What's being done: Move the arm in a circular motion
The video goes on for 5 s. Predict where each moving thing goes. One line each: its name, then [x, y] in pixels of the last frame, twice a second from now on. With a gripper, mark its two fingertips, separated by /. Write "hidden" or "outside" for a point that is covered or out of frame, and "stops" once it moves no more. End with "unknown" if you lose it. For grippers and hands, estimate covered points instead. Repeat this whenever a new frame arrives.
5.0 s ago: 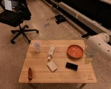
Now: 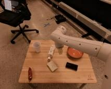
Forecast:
robot's right gripper: [59, 54]/[57, 45] [63, 54]/[61, 45] [61, 54]/[60, 45] [62, 54]/[61, 45] [61, 54]/[60, 45] [62, 54]/[62, 45] [60, 53]/[60, 44] [60, 54]/[60, 44] [60, 54]/[60, 44] [56, 55]/[55, 46] [53, 59]/[52, 50]

